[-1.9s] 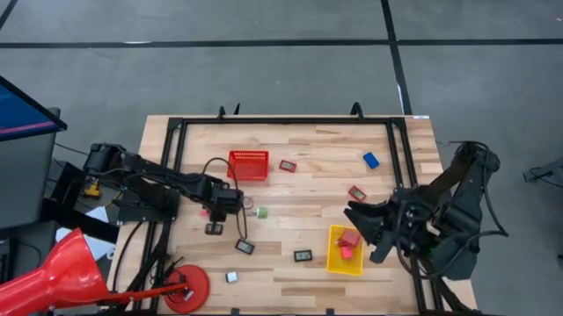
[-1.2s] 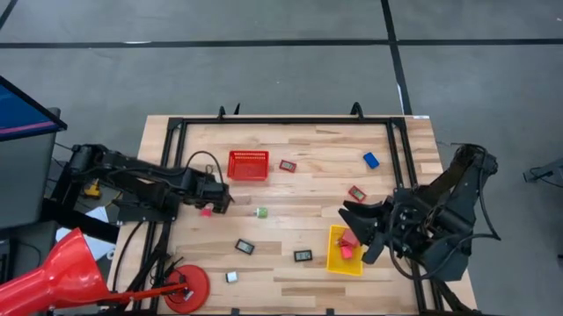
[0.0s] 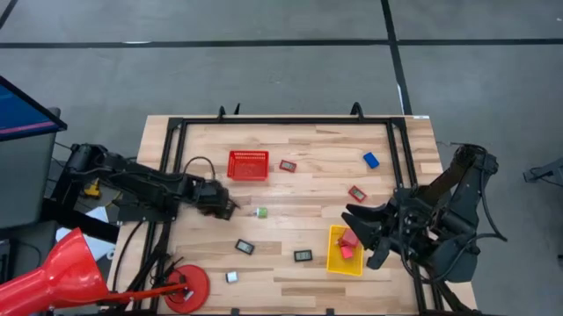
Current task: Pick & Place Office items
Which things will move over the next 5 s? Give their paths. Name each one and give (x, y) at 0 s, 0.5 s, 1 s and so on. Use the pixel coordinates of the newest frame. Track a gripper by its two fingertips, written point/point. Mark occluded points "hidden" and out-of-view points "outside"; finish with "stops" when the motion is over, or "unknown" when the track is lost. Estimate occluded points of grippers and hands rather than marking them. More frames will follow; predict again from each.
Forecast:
pink and white charger plug: hidden (276, 234) (311, 243) (324, 247) (331, 238) (329, 221) (312, 195) (294, 180) (304, 173) (305, 184) (304, 189)
robot's left gripper: (220, 213)/(225, 215) (273, 231)/(273, 236) (312, 243)/(312, 251) (331, 247)/(330, 255) (333, 245)/(333, 252) (337, 228)/(337, 235) (314, 192)/(312, 200) (302, 177)/(298, 185) (316, 180)/(312, 186) (315, 187)/(309, 193) (314, 192)/(308, 197)
robot's right gripper: (343, 214)/(347, 206) (346, 209)/(351, 200) (350, 207)/(354, 199) (350, 206)/(355, 198) (350, 206)/(354, 198) (346, 204)/(351, 196) (348, 209)/(355, 197) (327, 203)/(339, 187) (318, 212)/(334, 188) (312, 217)/(330, 186) (305, 211)/(323, 179)

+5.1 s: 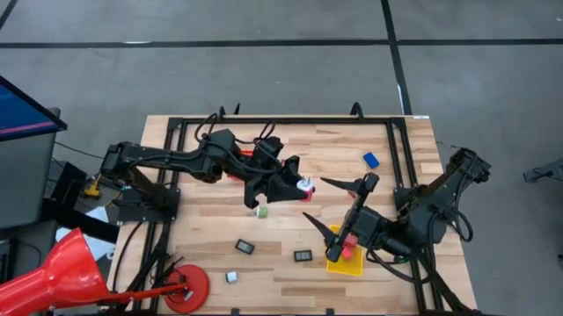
robot's left gripper: (314, 192)/(308, 197) (315, 192)/(309, 197) (315, 192)/(309, 197) (315, 192)/(309, 197) (315, 193)/(309, 199) (315, 193)/(309, 199) (315, 193)/(309, 199) (314, 194)/(308, 200) (314, 198)/(307, 203) (313, 199)/(307, 205) (312, 197)/(299, 208)
robot's right gripper: (303, 211)/(320, 179) (300, 208)/(318, 176) (296, 205)/(312, 175) (296, 204)/(310, 178) (296, 201)/(309, 175) (296, 199)/(309, 175) (298, 196)/(307, 179) (298, 196)/(309, 176) (297, 200)/(308, 179) (298, 199)/(307, 181) (299, 196)/(309, 178)

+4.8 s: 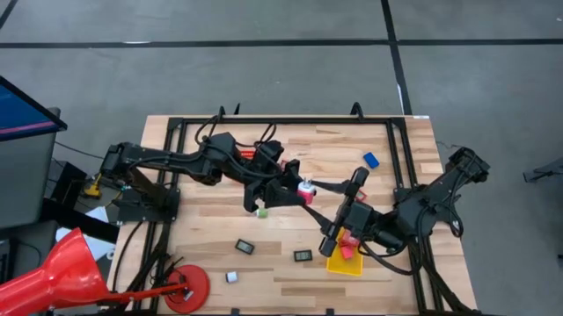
pink and white charger plug: (305, 192) (317, 185) (345, 216) (328, 241) (348, 253) hidden hidden hidden (347, 264) stops
robot's left gripper: (315, 198)/(305, 207) (292, 181)/(283, 195) (271, 169)/(269, 185) (263, 173)/(262, 189) (256, 171)/(255, 187) (257, 170)/(256, 186) (257, 172)/(256, 188) (256, 170)/(256, 187) (237, 188)/(242, 205) (254, 209)/(254, 226) (263, 206)/(262, 220)
robot's right gripper: (298, 198)/(308, 179) (309, 194)/(320, 176) (338, 223)/(350, 206) (323, 246)/(331, 231) (342, 256)/(351, 245) (336, 261)/(347, 253) (337, 260)/(348, 252) (327, 251)/(340, 242) (313, 201)/(327, 192) (322, 193)/(334, 182) (328, 197)/(340, 186)

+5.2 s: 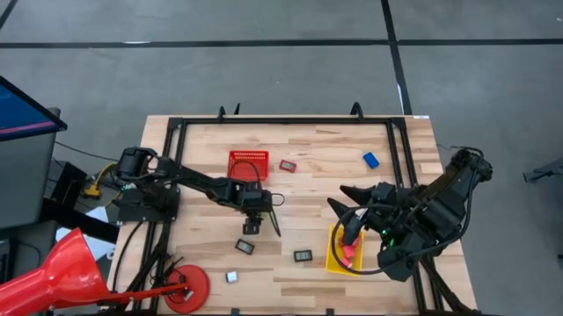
green charger plug: hidden hidden hidden (308, 247) (326, 252) hidden hidden hidden hidden hidden (334, 262)
robot's left gripper: (262, 206)/(262, 218) (266, 209)/(266, 215) (292, 229)/(291, 236) (313, 247)/(312, 254) (329, 253)/(328, 260) (341, 253)/(340, 260) (343, 248)/(342, 255) (346, 251)/(345, 259) (348, 250)/(346, 262) (312, 220)/(310, 232) (239, 236)/(238, 250)

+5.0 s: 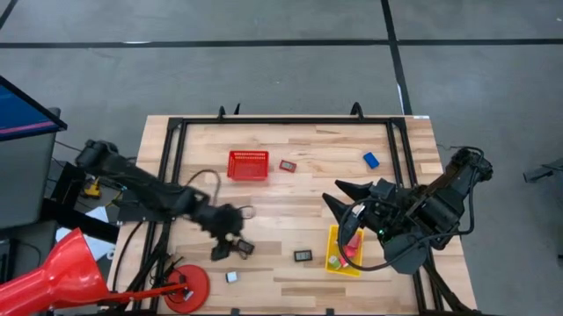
white charger plug: (231, 276) (231, 276) (231, 276) hidden hidden (230, 272) (230, 272) (244, 270) (269, 266) (298, 259) (324, 253)
robot's left gripper: (239, 236)/(238, 250) (221, 261)/(223, 275) (228, 269)/(230, 283) (231, 265)/(233, 277) (244, 267)/(244, 267) (232, 268)/(223, 281) (237, 267)/(223, 276) (240, 268)/(232, 274) (261, 267)/(256, 275) (306, 254)/(304, 263) (330, 252)/(327, 260)
robot's right gripper: (323, 193)/(335, 182) (323, 193)/(335, 181) (323, 199)/(335, 187) (326, 205)/(336, 192) (326, 207)/(337, 193) (326, 207)/(337, 194) stops

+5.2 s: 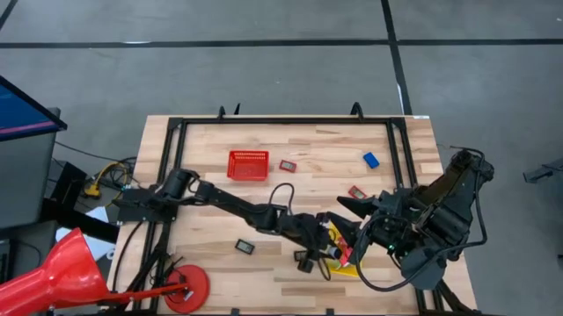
robot's left gripper: (337, 250)/(334, 259) (341, 252)/(338, 260) (343, 249)/(339, 260) (332, 208)/(332, 220) (281, 183)/(283, 193) (246, 233)/(243, 246) (248, 243)/(243, 260) (252, 239)/(247, 255) (256, 236)/(255, 243) (274, 196)/(275, 198) (239, 147)/(241, 148)
robot's right gripper: (327, 211)/(337, 198) (327, 210)/(337, 197) (327, 210)/(337, 197) (327, 210)/(336, 197) (327, 209)/(337, 195) (324, 204)/(335, 189) (324, 200)/(335, 187) (325, 204)/(335, 190) (325, 204)/(335, 190) (325, 203)/(335, 190) (324, 199)/(335, 186)

